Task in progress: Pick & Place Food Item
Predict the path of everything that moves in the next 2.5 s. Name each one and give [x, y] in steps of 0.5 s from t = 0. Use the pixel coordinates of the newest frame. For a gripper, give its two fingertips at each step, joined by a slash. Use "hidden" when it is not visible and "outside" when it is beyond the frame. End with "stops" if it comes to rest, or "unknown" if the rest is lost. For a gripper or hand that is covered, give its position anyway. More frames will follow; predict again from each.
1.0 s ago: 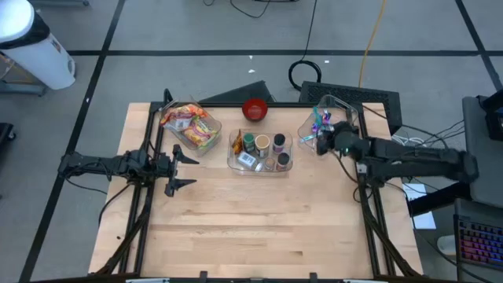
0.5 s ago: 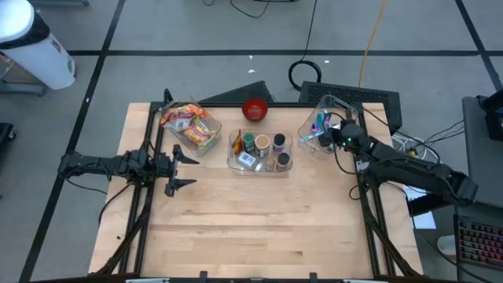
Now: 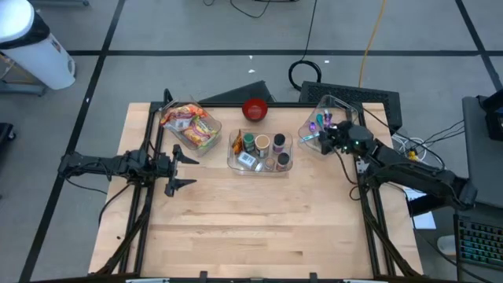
robot's right gripper: [320, 130]/[324, 127] [318, 141]/[319, 137] [315, 158]/[315, 154] stops

